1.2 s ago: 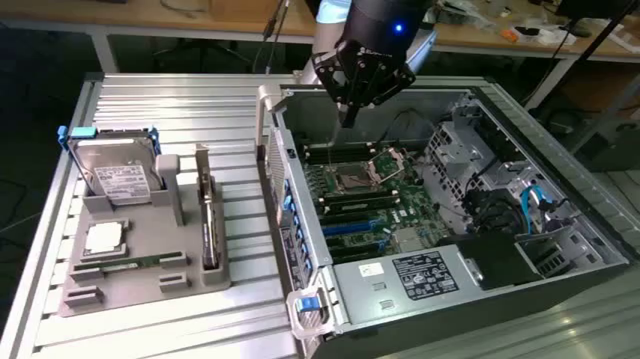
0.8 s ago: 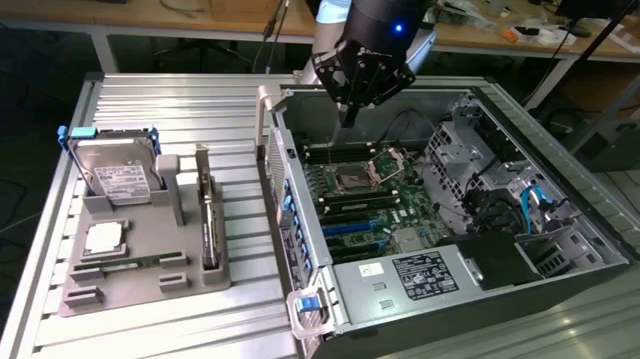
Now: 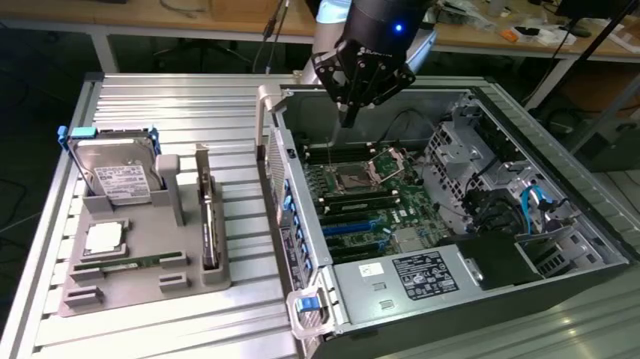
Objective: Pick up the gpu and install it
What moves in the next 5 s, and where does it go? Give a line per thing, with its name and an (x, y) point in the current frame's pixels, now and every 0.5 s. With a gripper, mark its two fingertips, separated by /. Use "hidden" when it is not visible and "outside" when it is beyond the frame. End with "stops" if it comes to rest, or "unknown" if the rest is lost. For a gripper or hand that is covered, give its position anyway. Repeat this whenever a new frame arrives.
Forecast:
gripper: (345, 122)/(345, 122) (340, 122)/(340, 122) (336, 123)/(336, 123) (333, 123)/(332, 123) (326, 123)/(325, 123) (321, 124)/(320, 124) (317, 124)/(316, 124) (313, 124)/(313, 124) (307, 124)/(307, 124) (300, 124)/(299, 124) (294, 124)/(293, 124)

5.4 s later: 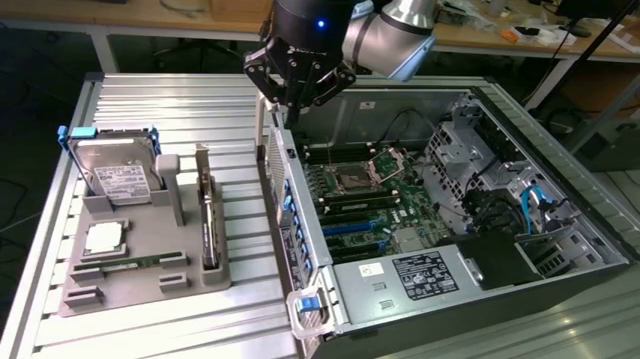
gripper: (288, 124)/(288, 124) (277, 124)/(277, 124) (268, 124)/(268, 124) (255, 124)/(255, 124) (247, 124)/(247, 124) (239, 124)/(238, 124) (230, 124)/(230, 124) (219, 124)/(218, 124) (204, 124)/(204, 124) (192, 124)/(192, 124) (182, 124)/(182, 124)

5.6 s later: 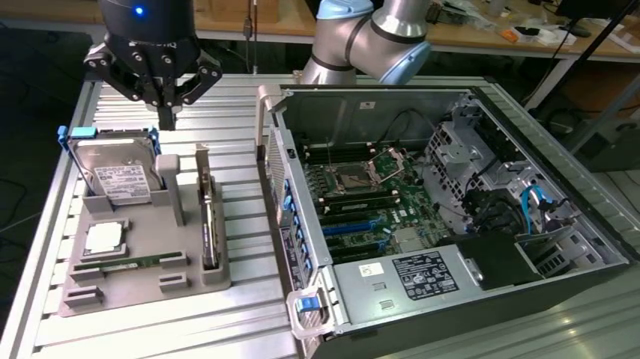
gripper: (167, 124)/(167, 124) (157, 124)/(156, 124) (143, 124)/(142, 124) (144, 124)/(144, 124) (165, 123)/(164, 123) (185, 123)/(184, 123) (193, 123)/(192, 123) (193, 123)/(192, 123) (193, 123)/(192, 123) (196, 123)/(190, 123) (205, 123)/(180, 122)

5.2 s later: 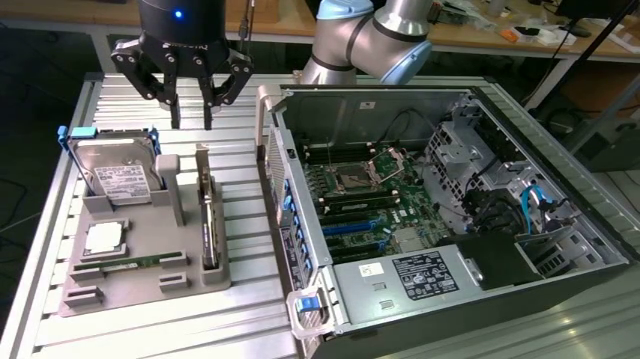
gripper: (207, 123)/(179, 122) (207, 123)/(179, 122) (207, 124)/(179, 123) (207, 126)/(179, 125) (207, 131)/(180, 130) (208, 135)/(181, 134) (208, 139)/(181, 138) (208, 142)/(182, 141) (209, 145)/(182, 144) (209, 148)/(183, 147) (209, 150)/(183, 150)

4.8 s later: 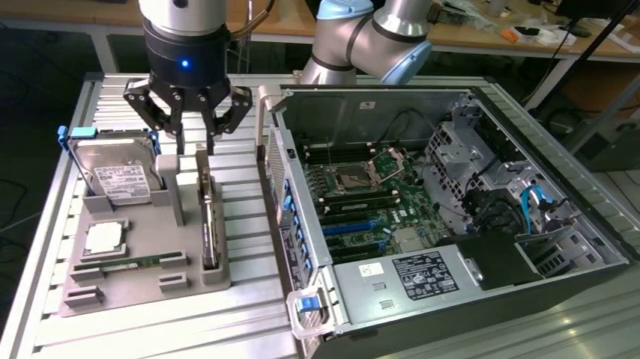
gripper: (209, 149)/(183, 148) (209, 153)/(184, 152) (210, 156)/(184, 156) (210, 159)/(184, 158) (210, 161)/(185, 161) (210, 163)/(185, 163) (210, 165)/(186, 165) (210, 167)/(186, 167) (211, 171)/(186, 171) (211, 175)/(186, 176) (211, 178)/(186, 178)

